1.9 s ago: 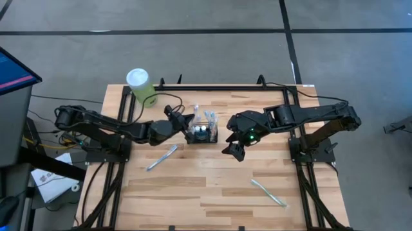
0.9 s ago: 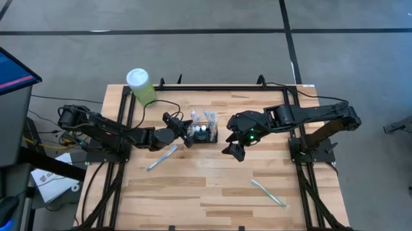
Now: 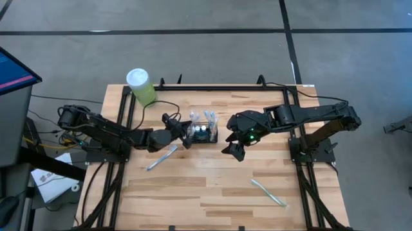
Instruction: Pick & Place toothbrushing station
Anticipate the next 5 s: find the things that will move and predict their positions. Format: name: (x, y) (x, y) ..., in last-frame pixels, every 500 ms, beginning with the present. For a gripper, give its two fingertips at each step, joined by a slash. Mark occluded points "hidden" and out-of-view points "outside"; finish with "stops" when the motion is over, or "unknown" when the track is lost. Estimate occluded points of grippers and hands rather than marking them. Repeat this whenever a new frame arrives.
robot's left gripper: (191, 122)/(191, 122) (191, 121)/(191, 121) (192, 125)/(192, 125) (194, 127)/(194, 128) (191, 124)/(196, 129) (186, 122)/(191, 127) (183, 128)/(186, 132) (173, 146)/(175, 149) (162, 158)/(164, 161) stops
robot's right gripper: (222, 152)/(226, 142) (222, 152)/(226, 142) (222, 150)/(226, 140) (221, 149)/(226, 139) (221, 149)/(226, 139) (222, 149)/(226, 139) (219, 147)/(224, 137) (210, 151)/(215, 141) (200, 143)/(203, 136) stops

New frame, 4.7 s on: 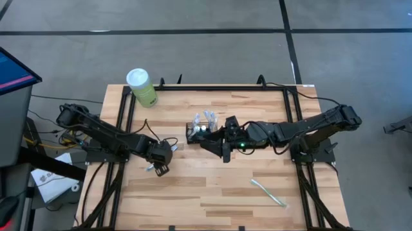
blue and white toothbrush: (162, 158) (162, 158) (163, 158) (164, 157) (166, 156) (171, 155) (180, 155) (186, 153) (190, 150) (191, 146) (189, 135)
robot's left gripper: (161, 159)/(163, 162) (161, 156)/(162, 160) (161, 159)/(161, 160) (162, 159)/(162, 160) (165, 158)/(165, 158) (169, 157)/(169, 157) (178, 159)/(178, 159) (187, 157)/(187, 157) (191, 153)/(191, 153) (192, 148)/(191, 148) (191, 138)/(191, 138)

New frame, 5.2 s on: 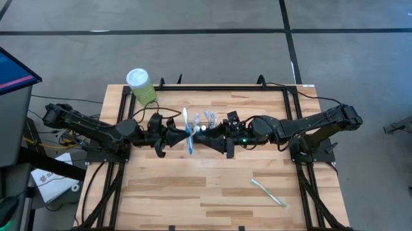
blue and white toothbrush: (188, 131) (188, 132) (187, 132) (188, 129) (189, 128) (189, 129) (189, 130) (189, 131) (189, 133) (190, 137) (190, 140)
robot's right gripper: (201, 141)/(201, 134) (201, 145)/(202, 136) (196, 151)/(198, 142) (192, 144)/(194, 136) (187, 143)/(190, 135) (187, 142)/(189, 136) (188, 140)/(188, 138) (188, 141)/(188, 140) (188, 144)/(189, 143) (190, 150)/(190, 149) (191, 152)/(191, 151)

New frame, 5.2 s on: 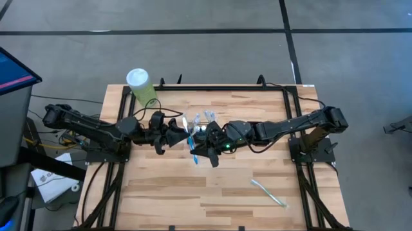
blue and white toothbrush: (191, 141) (191, 141) (191, 143) (191, 141) (192, 131) (198, 120) (210, 121) (212, 122) (212, 122) stops
robot's left gripper: (192, 132)/(190, 134) (191, 134)/(191, 134) (191, 135)/(191, 136) (191, 135)/(191, 135) (193, 126)/(193, 126) (197, 113)/(197, 114) (215, 114)/(215, 114) stops
robot's right gripper: (191, 152)/(191, 151) (191, 152)/(191, 150) (190, 152)/(191, 146) (195, 142)/(195, 134) (210, 129)/(212, 121) (222, 131)/(223, 122) (242, 135)/(242, 124) (252, 133)/(251, 122) (253, 136)/(253, 124) stops

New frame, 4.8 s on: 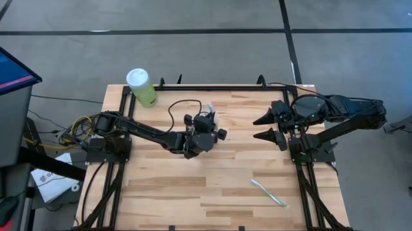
blue and white toothbrush: (210, 119) (211, 120) (212, 121) (212, 123) (212, 124) (212, 125) (212, 125) (213, 126) (215, 126) stops
robot's left gripper: (213, 111)/(214, 111) (214, 113)/(214, 113) (214, 113)/(214, 113) (215, 117)/(215, 117) (216, 118)/(216, 118) (215, 119)/(216, 119) (215, 119)/(215, 119) (215, 120)/(216, 121) (214, 120)/(218, 122) stops

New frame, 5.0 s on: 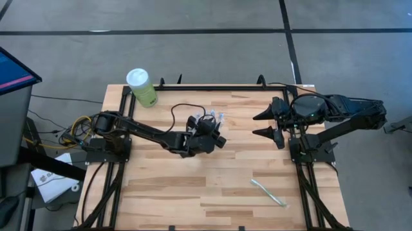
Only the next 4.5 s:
robot's left gripper: (214, 118)/(220, 122) (215, 121)/(221, 126) (215, 129)/(220, 136) (214, 149)/(217, 156) (212, 153)/(216, 161) (212, 150)/(216, 157) (211, 147)/(215, 154) stops
robot's right gripper: (252, 132)/(253, 120) (255, 136)/(256, 124) (261, 160)/(263, 149) (262, 187)/(265, 176) (270, 201)/(274, 189) (271, 210)/(274, 199) (278, 204)/(281, 193) (276, 203)/(279, 192) (272, 197)/(274, 189) (271, 190)/(271, 190)

